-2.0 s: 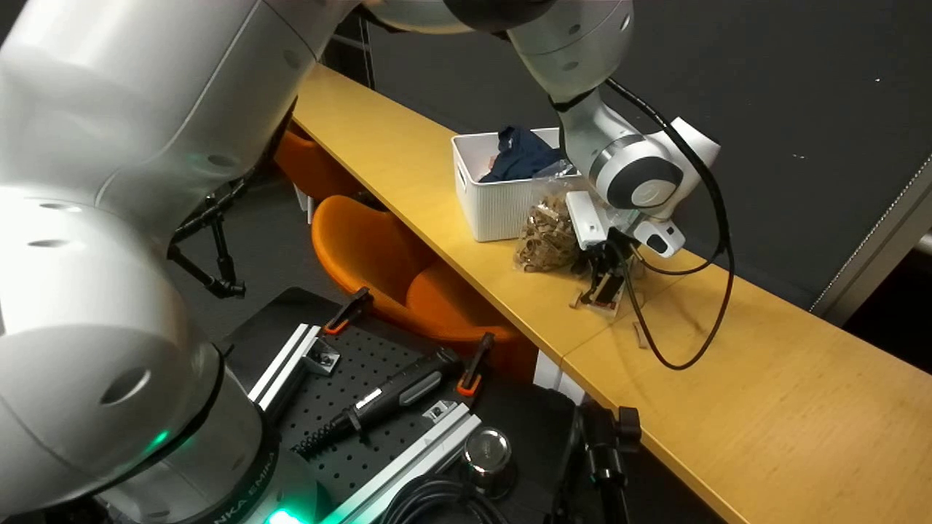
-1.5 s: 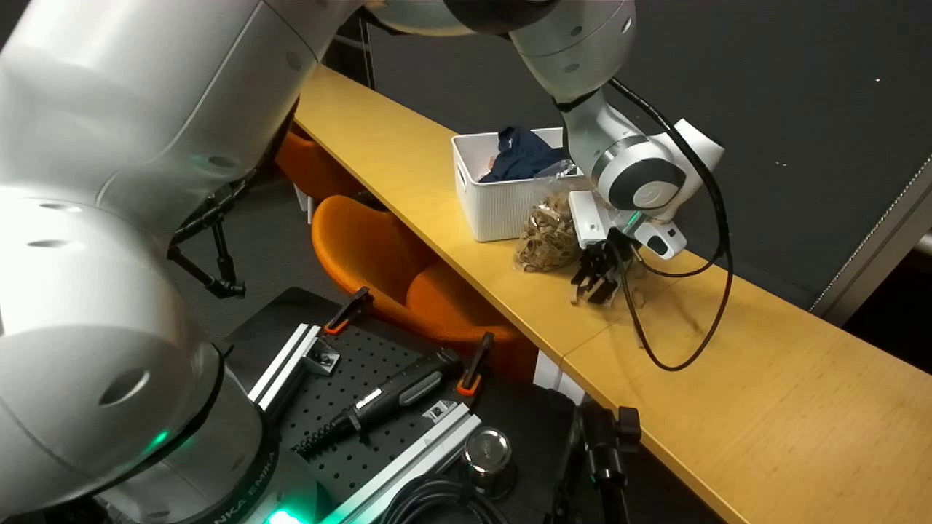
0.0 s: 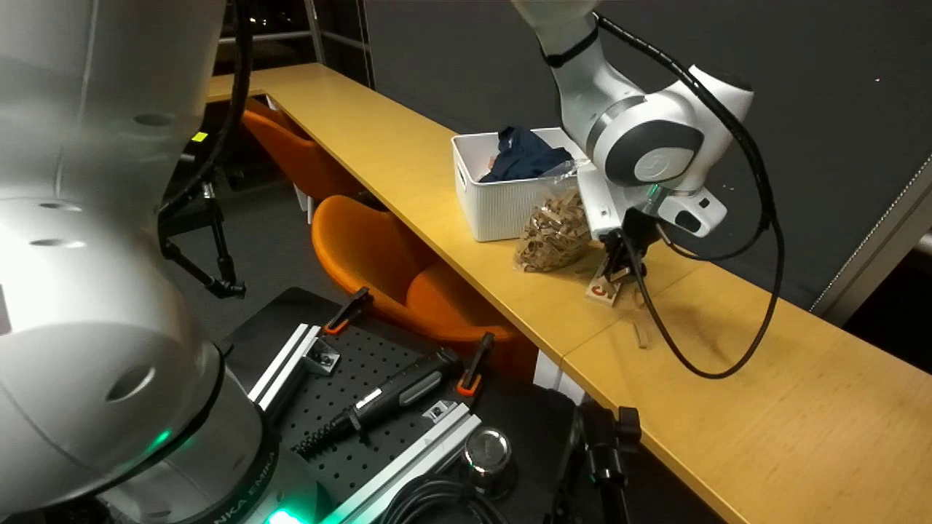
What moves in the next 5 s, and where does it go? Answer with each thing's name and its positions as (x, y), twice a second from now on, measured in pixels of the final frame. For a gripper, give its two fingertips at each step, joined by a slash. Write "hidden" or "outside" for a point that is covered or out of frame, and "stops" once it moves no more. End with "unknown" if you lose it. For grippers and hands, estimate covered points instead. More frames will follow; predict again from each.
tan rubber band: (610, 285) (620, 238) (624, 191) (608, 167) (603, 178) (593, 188) (588, 191) (586, 196) hidden hidden hidden
gripper: (607, 284)/(606, 281) (624, 234)/(623, 232) (626, 186)/(625, 184) (609, 163)/(607, 161) (603, 174)/(602, 172) (591, 183)/(587, 179) (587, 189)/(570, 172) (589, 183)/(562, 157) (648, 219)/(620, 184) (667, 287)/(638, 249) (635, 290)/(610, 257)

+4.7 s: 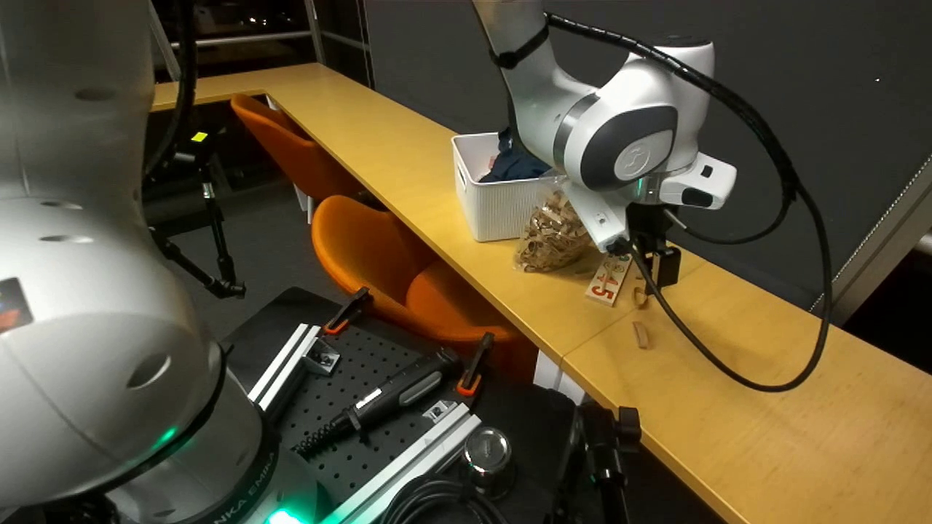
gripper: (651, 291)/(625, 255) (625, 293)/(601, 261) (631, 296)/(607, 264) (626, 291)/(602, 261) (617, 289)/(595, 262) (609, 284)/(600, 273) (605, 282)/(604, 282) (608, 288)/(599, 276) (609, 291)/(586, 264) (605, 292)/(580, 264) (604, 287)/(577, 258)

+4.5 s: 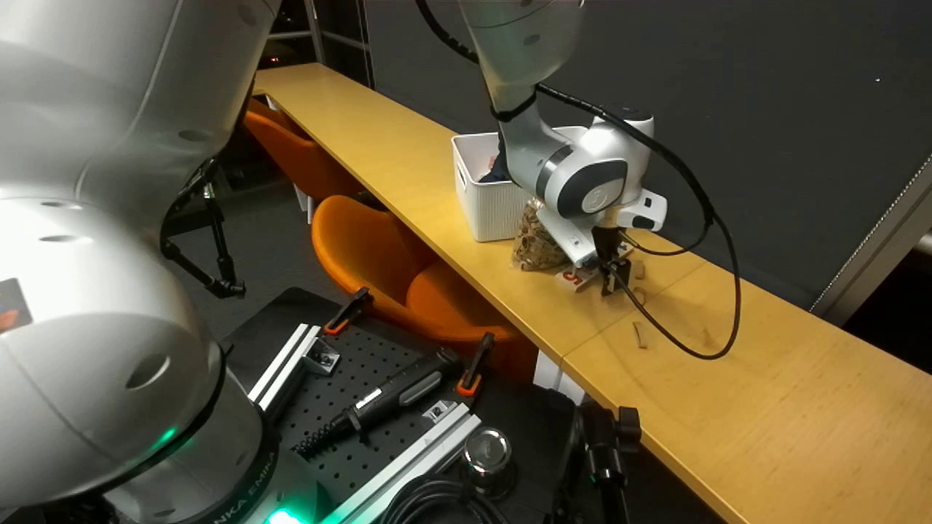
wooden number puzzle board: (596, 265) (596, 265) (596, 265) (596, 265) (596, 264) (598, 262) (620, 279) (652, 305) (683, 331) (697, 357) (697, 367)
tan rubber band: hidden hidden hidden (617, 240) (617, 238) (619, 236) (644, 252) (679, 276) (714, 301) (731, 325) (730, 333)
tan rubber band: (580, 268) (580, 268) (580, 268) (580, 268) (579, 267) (580, 265) (599, 281) (627, 305) (654, 330) (666, 357) (666, 366)
gripper: (606, 292)/(581, 264) (604, 287)/(577, 259) (602, 284)/(574, 256) (593, 281)/(572, 259) (583, 271)/(577, 265) (582, 268)/(580, 265) (598, 266)/(596, 264) (633, 295)/(630, 291) (663, 330)/(660, 326) (676, 362)/(673, 357) (674, 374)/(664, 356)

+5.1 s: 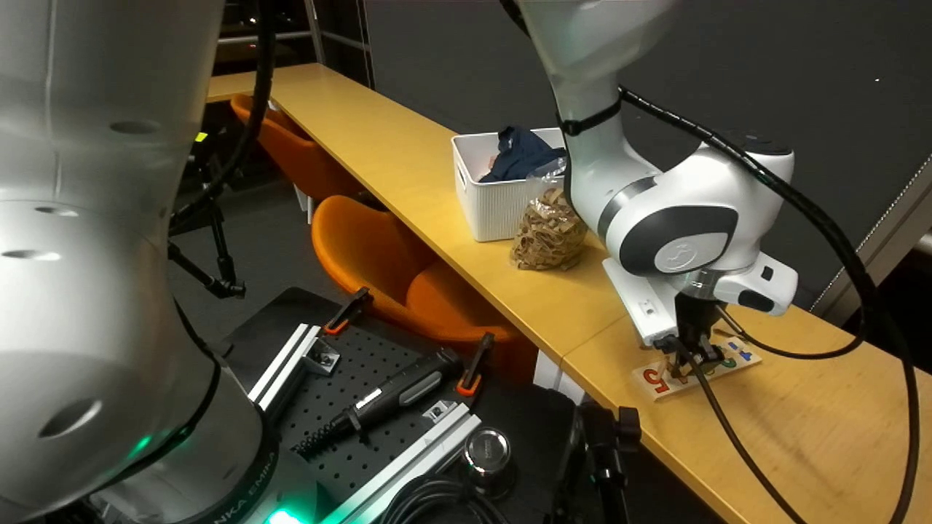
tan rubber band: (641, 335) (641, 335) (641, 335) (641, 335) (643, 339) (643, 326) (642, 306) (640, 297) (639, 300) (642, 303) (645, 306)
gripper: (677, 374)/(662, 349) (670, 329)/(642, 289) (647, 315)/(620, 279) (651, 343)/(625, 306) (649, 345)/(632, 321) (645, 328)/(644, 325) (649, 305)/(648, 304) (645, 295)/(644, 294) (646, 305)/(632, 289) (651, 313)/(631, 290) (645, 308)/(641, 303)

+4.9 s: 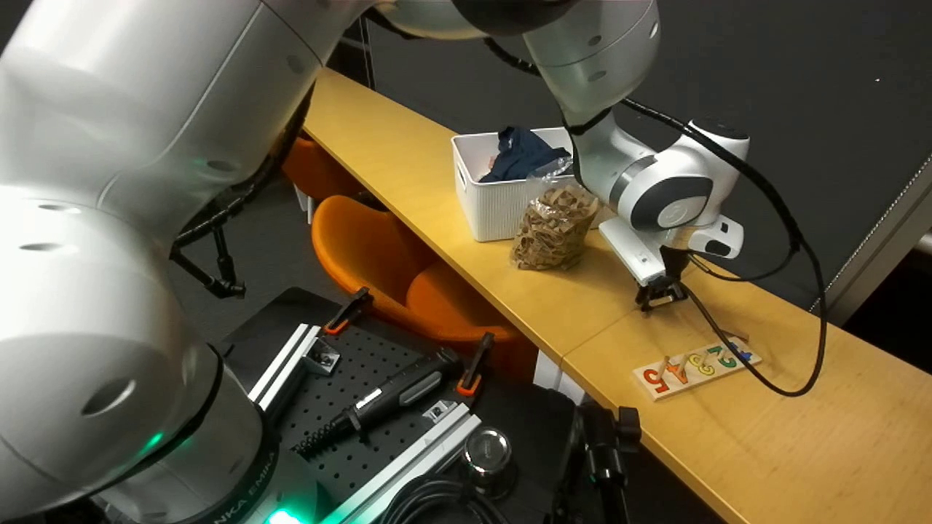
tan rubber band: (645, 307) (646, 300) (667, 278) (665, 265) (651, 270) (648, 271) (648, 274) (647, 277) (644, 279) (646, 277) (654, 268)
tan rubber band: (644, 306) (646, 300) (667, 278) (665, 265) (651, 270) (648, 271) (648, 274) (647, 277) (644, 279) (647, 277) (655, 268)
gripper: (646, 310)/(640, 302) (646, 299)/(645, 298) (668, 278)/(667, 277) (665, 262)/(665, 261) (652, 270)/(651, 270) (651, 271)/(643, 264) (652, 275)/(628, 255) (651, 286)/(627, 265) (646, 284)/(638, 277) (647, 276)/(646, 275) (654, 265)/(653, 264)

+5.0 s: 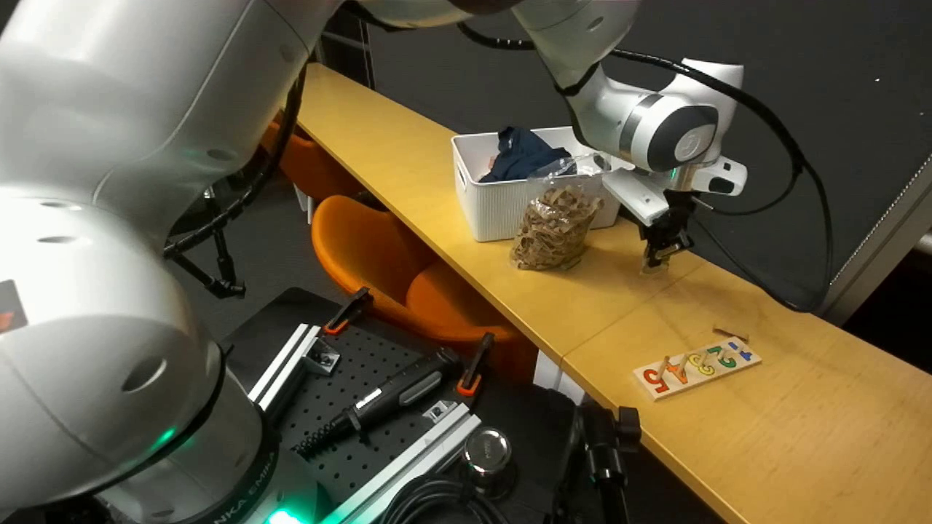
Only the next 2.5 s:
tan rubber band: (654, 268) (659, 221) (629, 137) (608, 155) (588, 173) (574, 185)
tan rubber band: (655, 268) (662, 222) (632, 138) (611, 156) (591, 174) (577, 186)
tan rubber band: (651, 268) (658, 223) (628, 140) (607, 157) (586, 175) (572, 186)
gripper: (654, 265)/(653, 264) (662, 215)/(661, 214) (632, 130)/(631, 130) (594, 142)/(592, 142) (585, 174)/(583, 173) (581, 170)/(563, 162)

